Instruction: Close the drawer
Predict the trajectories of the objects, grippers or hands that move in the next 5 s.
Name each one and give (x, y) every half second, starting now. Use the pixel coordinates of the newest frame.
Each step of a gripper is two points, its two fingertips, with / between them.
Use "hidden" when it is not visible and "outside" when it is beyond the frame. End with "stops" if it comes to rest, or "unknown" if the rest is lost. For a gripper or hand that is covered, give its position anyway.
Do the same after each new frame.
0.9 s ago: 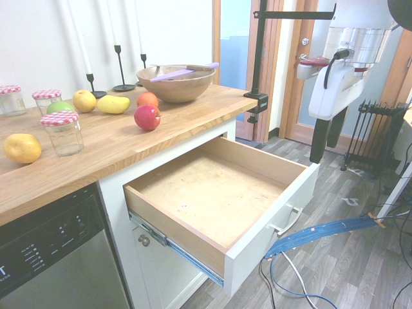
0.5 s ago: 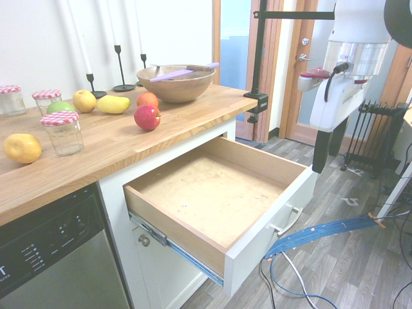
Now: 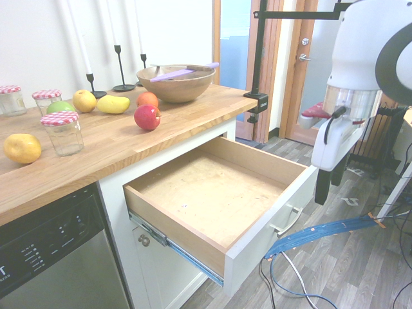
white wooden drawer: (220, 205) (220, 205) (220, 205) (220, 205) (220, 205) (220, 205) (218, 203) (206, 197) (191, 189) (178, 181) (166, 175)
black two-finger robot gripper: (319, 203)/(335, 185) (315, 232)/(331, 213) (304, 243)/(319, 223) (302, 245)/(315, 229) (304, 245)/(313, 234) (304, 241)/(309, 237) (292, 236)/(296, 233) (275, 223)/(279, 221) (254, 212)/(257, 210) (232, 199)/(235, 197) (214, 186)/(217, 185)

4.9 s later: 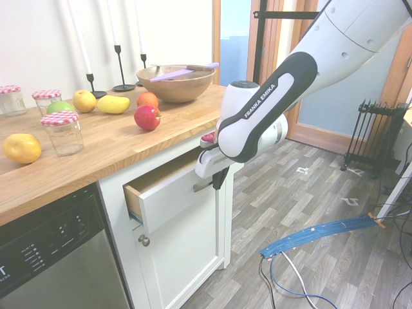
white wooden drawer: (167, 176) (162, 173) (160, 172) (160, 172) (160, 172) (160, 172) (160, 172) (158, 171) stops
black two-finger robot gripper: (216, 189)/(219, 187) (207, 176)/(210, 176) (199, 169)/(202, 168) (200, 170)/(204, 169) (226, 178)/(229, 178) (216, 181)/(219, 180) (205, 183)/(209, 182) (200, 181)/(204, 181) (200, 181)/(203, 180) (220, 182)/(224, 182) (246, 184)/(250, 183)

